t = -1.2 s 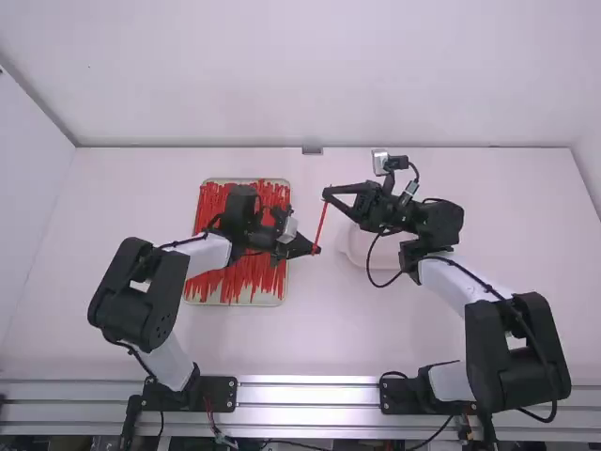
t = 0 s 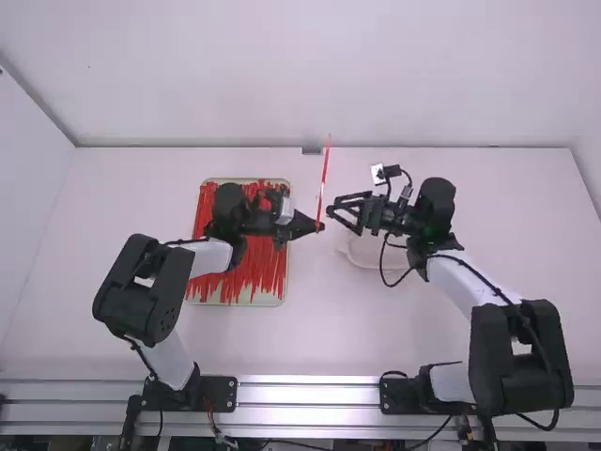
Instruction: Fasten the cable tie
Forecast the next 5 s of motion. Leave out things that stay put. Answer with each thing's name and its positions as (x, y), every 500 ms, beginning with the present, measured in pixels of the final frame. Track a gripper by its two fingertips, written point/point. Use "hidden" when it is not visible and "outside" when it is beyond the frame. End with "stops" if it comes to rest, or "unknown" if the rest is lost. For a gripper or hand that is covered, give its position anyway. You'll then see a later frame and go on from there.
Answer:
red cable tie: (323, 187) (325, 187) (327, 186) (336, 190) (356, 199) (375, 208) (387, 219) (386, 236) (384, 243) stops
robot's left gripper: (324, 226)/(324, 226) (324, 227)/(324, 227) (325, 229)/(325, 230) (323, 195)/(321, 230) (323, 179)/(324, 205) (307, 192)/(318, 215) (293, 196)/(308, 217) (293, 197)/(308, 218) (286, 200)/(301, 219) (275, 195)/(294, 212) (244, 189)/(265, 199)
robot's right gripper: (326, 210)/(334, 201) (308, 221)/(312, 212) (311, 214)/(311, 214) (323, 200)/(323, 200) (350, 195)/(350, 195) (364, 221)/(364, 221) (380, 233)/(380, 233) (377, 236)/(386, 238) (377, 232)/(398, 237) (370, 223)/(408, 229) (411, 220)/(441, 225)

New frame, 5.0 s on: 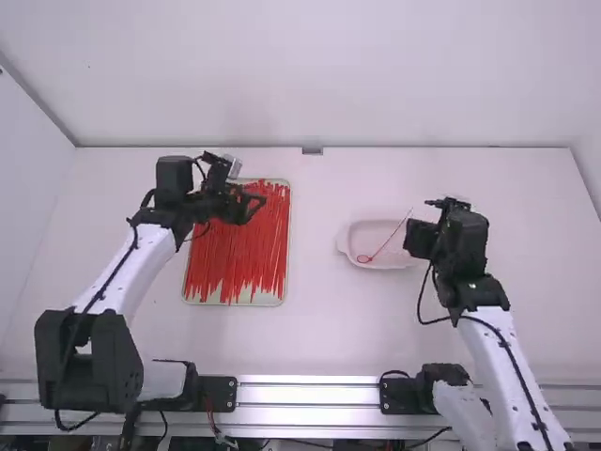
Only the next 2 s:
robot's left gripper: (244, 189)/(265, 199) (225, 209)/(239, 213) (206, 246)/(209, 247) (206, 276)/(206, 276) (201, 266)/(201, 266)
robot's right gripper: (411, 220)/(441, 225) (422, 245)/(438, 245) (422, 270)/(426, 270) (430, 260)/(430, 260) (434, 257)/(434, 257)

